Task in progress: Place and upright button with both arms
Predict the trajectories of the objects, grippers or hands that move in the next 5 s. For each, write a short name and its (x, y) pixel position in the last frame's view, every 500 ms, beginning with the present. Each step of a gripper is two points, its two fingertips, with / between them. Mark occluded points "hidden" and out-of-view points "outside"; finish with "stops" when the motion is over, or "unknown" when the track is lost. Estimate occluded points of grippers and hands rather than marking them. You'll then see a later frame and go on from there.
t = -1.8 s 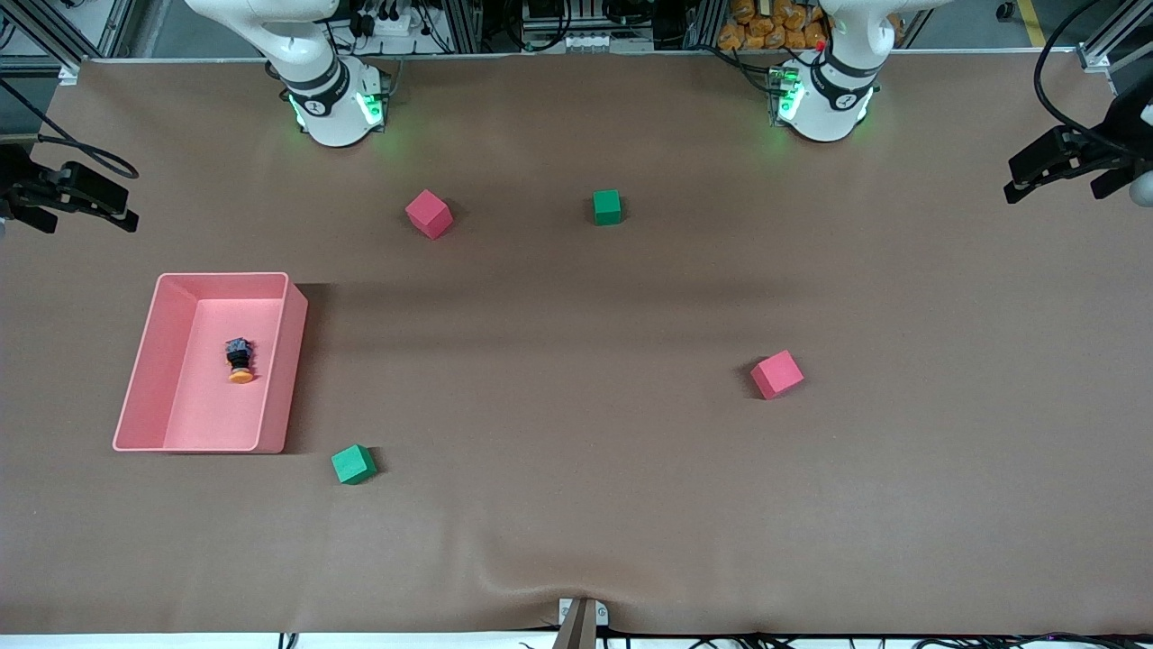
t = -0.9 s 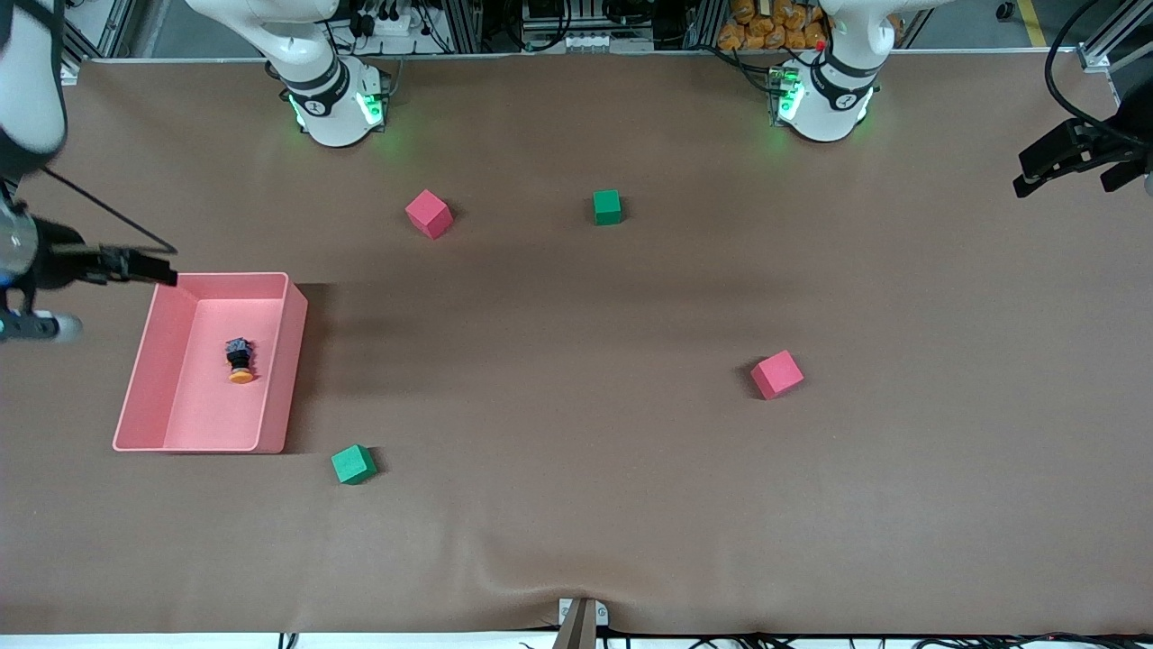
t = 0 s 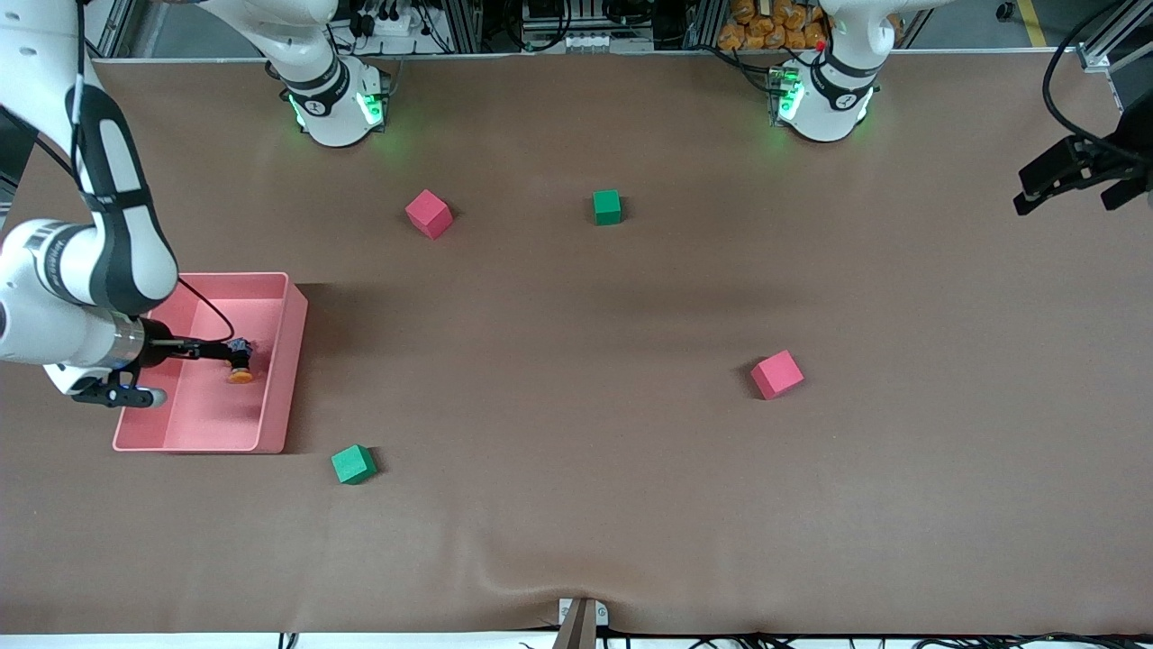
black button with orange cap: (240, 359) (240, 359) (240, 359) (235, 360) (211, 357) (268, 362) (448, 375) (547, 362) (585, 346) stops
robot's left gripper: (1021, 208)/(1103, 202) (1017, 220)/(1098, 214) (1019, 218)/(1101, 212) (1025, 214)/(1106, 208) (1027, 204)/(1109, 197) (1030, 193)/(1114, 187) (1025, 188)/(1109, 182) (1020, 187)/(1103, 182) stops
robot's right gripper: (178, 348)/(225, 352) (197, 360)/(241, 363) (210, 359)/(247, 361) (224, 362)/(242, 363) (210, 359)/(229, 359) (230, 362)/(252, 363) (440, 381)/(461, 384) (561, 362)/(582, 363) (574, 346)/(594, 346) (562, 352)/(600, 353) (475, 362)/(527, 372)

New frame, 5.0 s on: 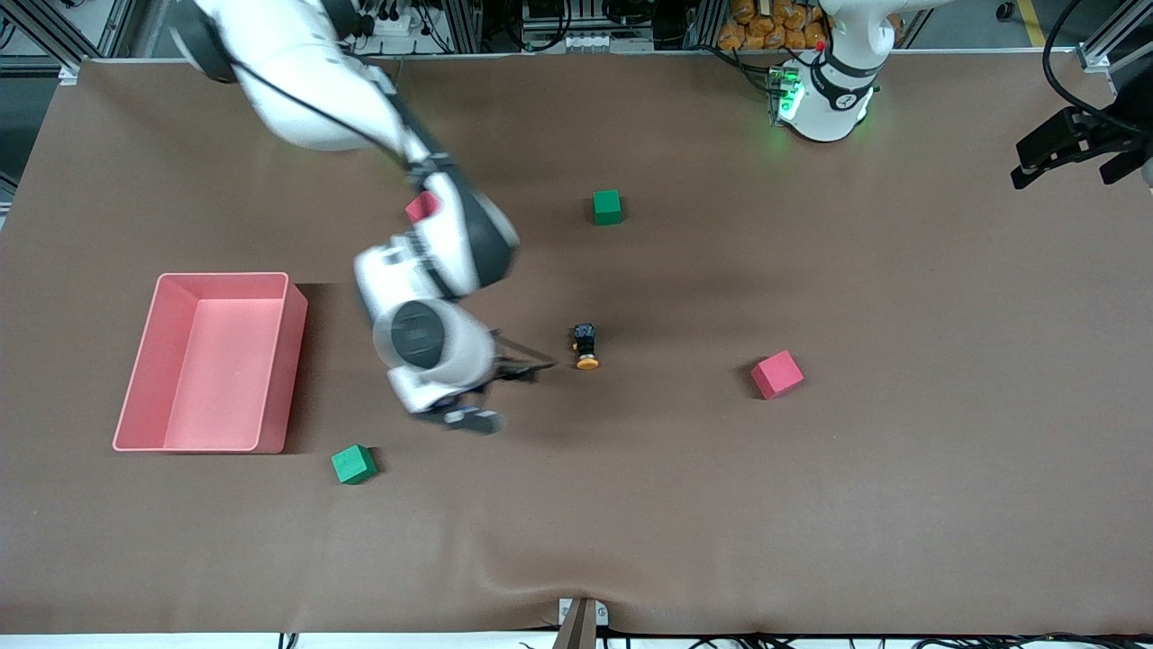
robot's left gripper: (1018, 183)/(1100, 177) (1015, 182)/(1098, 177) (1001, 183)/(1083, 179) (950, 209)/(1030, 209) (792, 289)/(858, 293) (643, 325)/(699, 326) (589, 341)/(639, 337) (583, 343)/(629, 336) (564, 343)/(606, 335) (567, 342)/(597, 337) (567, 338)/(590, 334)
robot's right gripper: (470, 363)/(522, 373) (278, 346)/(332, 369) (144, 300)/(207, 315) (113, 239)/(177, 254) (77, 219)/(148, 236) (70, 214)/(141, 232) (74, 214)/(144, 232) (57, 213)/(130, 228) stops

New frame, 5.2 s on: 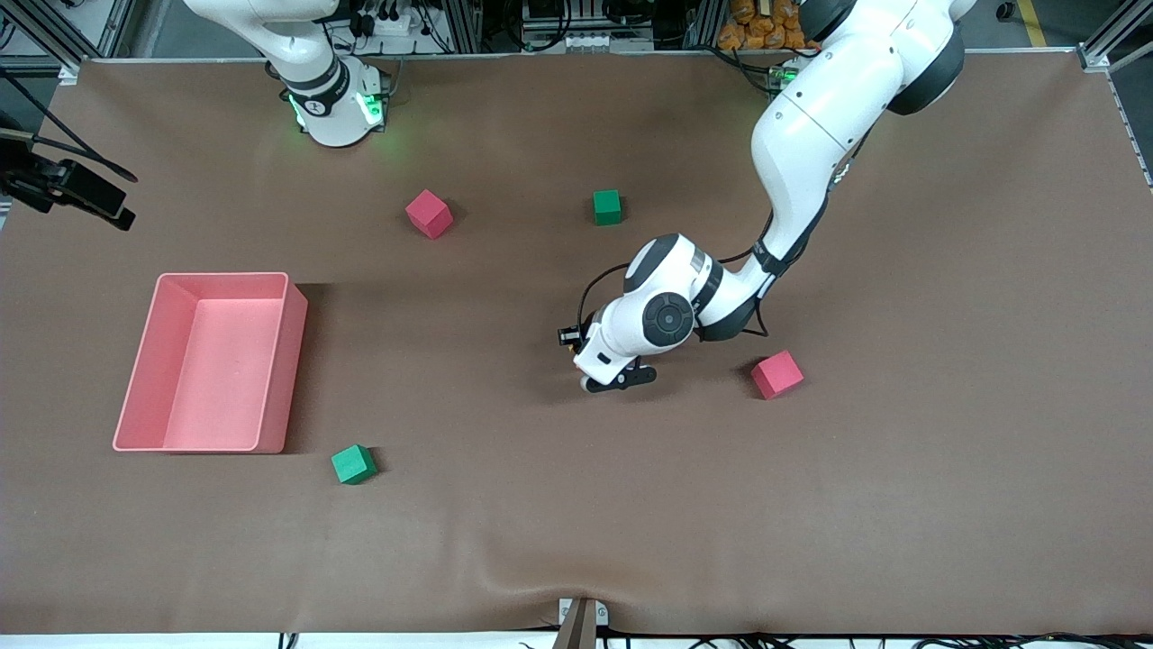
black button with orange cap: (582, 343) (580, 341) (578, 341) hidden (566, 364) (549, 346) (543, 341) (544, 343) stops
robot's left gripper: (568, 337)/(588, 334) (567, 335)/(584, 332) (564, 337)/(582, 334) (563, 346)/(582, 342) (551, 354)/(571, 349) (533, 338)/(552, 334) (535, 341)/(554, 338) (540, 349)/(558, 347) (538, 350)/(569, 347) (490, 275)/(534, 265) (466, 200)/(515, 184)

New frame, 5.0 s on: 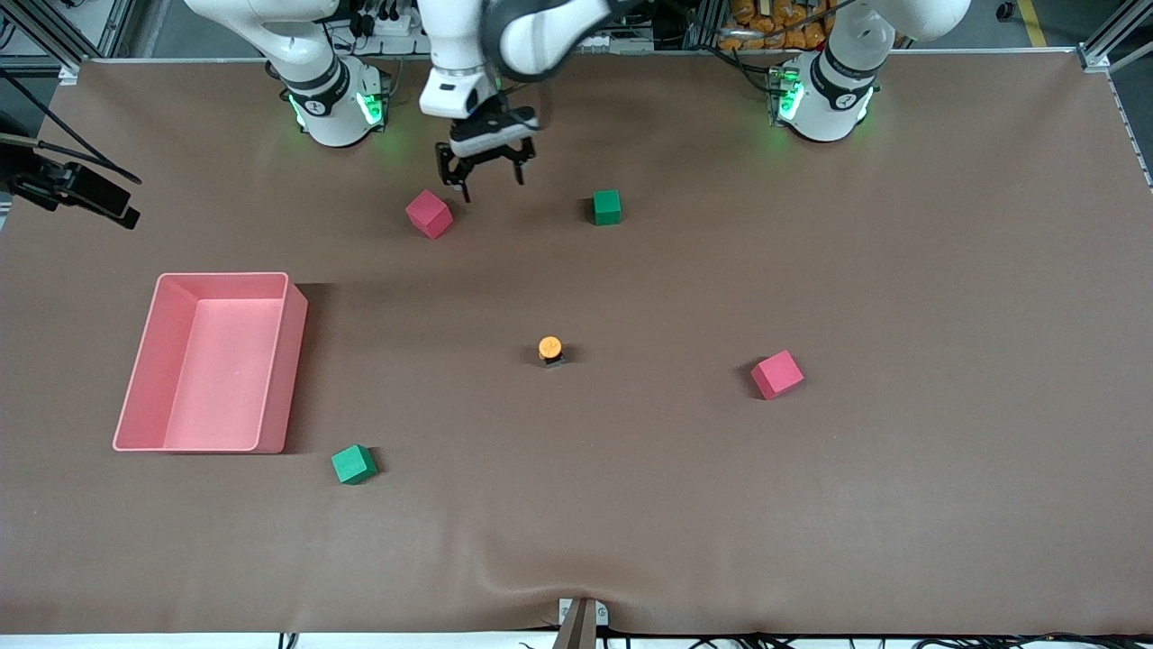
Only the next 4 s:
robot's left gripper: (467, 200)/(516, 183) (608, 271)/(668, 250) (796, 272)/(869, 261) (912, 229)/(988, 227) (960, 189)/(1038, 186) (984, 189)/(1064, 186) (1016, 217)/(1096, 212) (1012, 210)/(1091, 206) (1006, 189)/(1086, 187)

